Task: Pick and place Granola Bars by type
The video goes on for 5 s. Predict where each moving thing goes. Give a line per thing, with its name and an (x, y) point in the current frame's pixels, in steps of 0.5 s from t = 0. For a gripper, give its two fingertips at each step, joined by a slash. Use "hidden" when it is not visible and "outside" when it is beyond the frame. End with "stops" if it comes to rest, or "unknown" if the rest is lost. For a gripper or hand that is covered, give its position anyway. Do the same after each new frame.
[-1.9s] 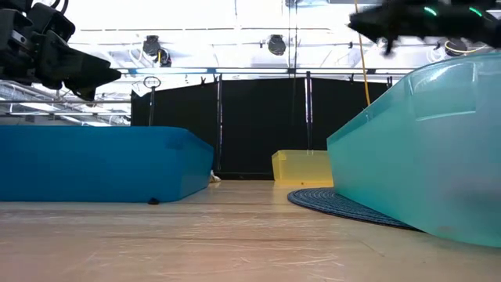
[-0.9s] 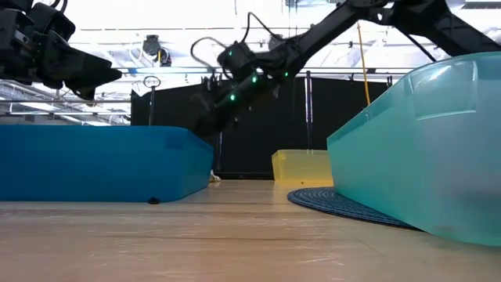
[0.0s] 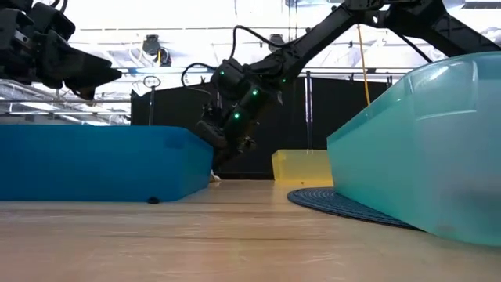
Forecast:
robot's left gripper: (121, 74)/(112, 67) (121, 74)/(112, 67) (121, 74)/(112, 67) (121, 71)/(112, 63) (122, 65)/(113, 56) (128, 73)/(126, 64) (130, 102)/(139, 99) (141, 154)/(152, 153) (139, 178)/(149, 179) (151, 160)/(152, 160) (227, 63)/(227, 63)
robot's right gripper: (201, 169)/(214, 168) (203, 152)/(216, 154) (213, 110)/(217, 113) (315, 52)/(315, 52) (361, 76)/(361, 76) (374, 82)/(374, 82) (375, 84)/(375, 84) (375, 86)/(375, 86) (375, 92)/(375, 92) (376, 95)/(376, 95) (376, 80)/(376, 80)

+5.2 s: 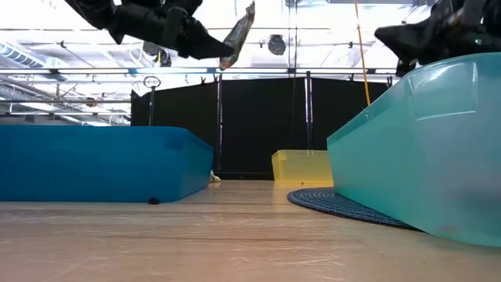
grey-wrapped granola bar: (237, 37) (246, 37) (248, 48) (259, 54) (273, 59) (290, 69) (310, 101) (325, 112) (338, 119) (341, 127) hidden
robot's left gripper: (234, 52)/(234, 52) (244, 53)/(244, 53) (246, 62)/(246, 62) (247, 60)/(247, 60) (247, 64)/(246, 63) (243, 75)/(243, 74) (240, 83)/(240, 82) (222, 72)/(222, 71) (182, 73)/(182, 72) (178, 73)/(178, 72) (178, 74)/(178, 73)
robot's right gripper: (379, 40)/(378, 41) (311, 26)/(308, 34) (259, 17)/(261, 24) (251, 36)/(256, 41) (255, 45)/(255, 45) (297, 57)/(297, 57) (310, 92)/(310, 92) (325, 108)/(325, 108) (340, 110)/(340, 110) (342, 116)/(342, 116) (336, 114)/(340, 115)

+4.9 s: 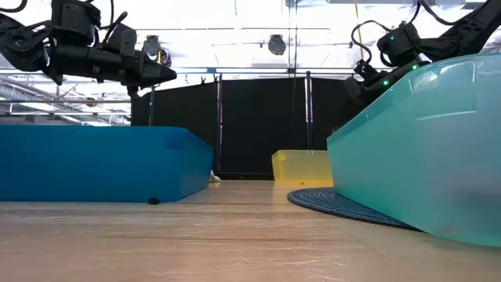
robot's left gripper: (178, 74)/(178, 73) (177, 76)/(178, 75) (179, 74)/(179, 72) (177, 77)/(178, 76) (168, 114)/(170, 113) (168, 157)/(181, 154) (169, 170)/(182, 169) (175, 168)/(184, 167) (174, 169)/(181, 168) (176, 169)/(182, 169) (177, 168)/(177, 168)
robot's right gripper: (337, 115)/(340, 115) (329, 104)/(334, 107) (329, 104)/(334, 107) (335, 115)/(340, 117) (338, 107)/(342, 111) (333, 105)/(337, 108) (333, 105)/(337, 108) (333, 105)/(337, 108) (333, 104)/(336, 108) (331, 102)/(334, 106) (331, 107)/(335, 112)

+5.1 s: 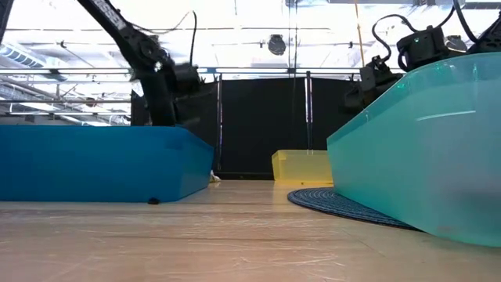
clear-wrapped nut granola bar: hidden (218, 99) (269, 86) (287, 75) (290, 73) (289, 76) (290, 80) (293, 85) (311, 97) (329, 99) (343, 111)
robot's left gripper: (179, 161)/(179, 161) (221, 87)/(221, 87) (270, 73)/(270, 73) (287, 62)/(287, 62) (289, 58)/(289, 58) (288, 63)/(288, 63) (287, 64)/(288, 64) (279, 69)/(279, 69) (250, 71)/(251, 70) (211, 70)/(212, 68) (180, 67)/(180, 65)
robot's right gripper: (331, 108)/(335, 112) (325, 81)/(325, 87) (323, 55)/(320, 63) (320, 61)/(319, 69) (315, 53)/(314, 65) (295, 55)/(294, 67) (292, 64)/(292, 64) (293, 73)/(293, 74) (311, 87)/(311, 87) (329, 88)/(329, 89) (343, 100)/(344, 100)

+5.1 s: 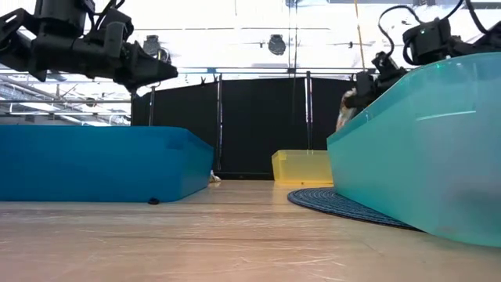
clear-wrapped nut granola bar: (346, 114) (354, 133) hidden hidden (351, 139) hidden hidden hidden hidden hidden hidden
robot's left gripper: (179, 71)/(179, 69) (178, 73)/(178, 71) (178, 78)/(178, 76) (178, 78)/(178, 75) (178, 77)/(178, 75) (178, 80)/(178, 78) (177, 82)/(178, 79) (172, 116)/(176, 113) (196, 142)/(209, 136) (191, 169)/(206, 167) (181, 169)/(197, 169)
robot's right gripper: (346, 105)/(346, 106) (354, 123)/(355, 124) (359, 137)/(359, 137) (362, 145)/(363, 145) (360, 144)/(363, 144) (345, 123)/(352, 126) (335, 101)/(336, 108) (330, 73)/(327, 81) stops

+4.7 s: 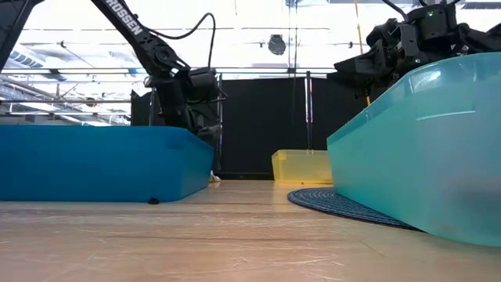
blue-wrapped granola bar: hidden hidden hidden (211, 134) (265, 81) (240, 20) (246, 23) (247, 27) (248, 32) (249, 37) (250, 39)
robot's left gripper: (184, 169)/(199, 169) (180, 171)/(196, 171) (186, 177)/(193, 178) (201, 134)/(202, 134) (252, 91)/(253, 91) (229, 38)/(229, 38) (228, 37)/(228, 37) (229, 44)/(229, 44) stops
robot's right gripper: (331, 73)/(326, 80) (331, 72)/(327, 80) (332, 70)/(327, 78) (331, 74)/(326, 82) (331, 74)/(326, 82) (322, 46)/(320, 54) (282, 37)/(281, 44) (277, 11)/(274, 20) (272, 26)/(271, 34) (270, 35)/(269, 41) (269, 38)/(269, 38)

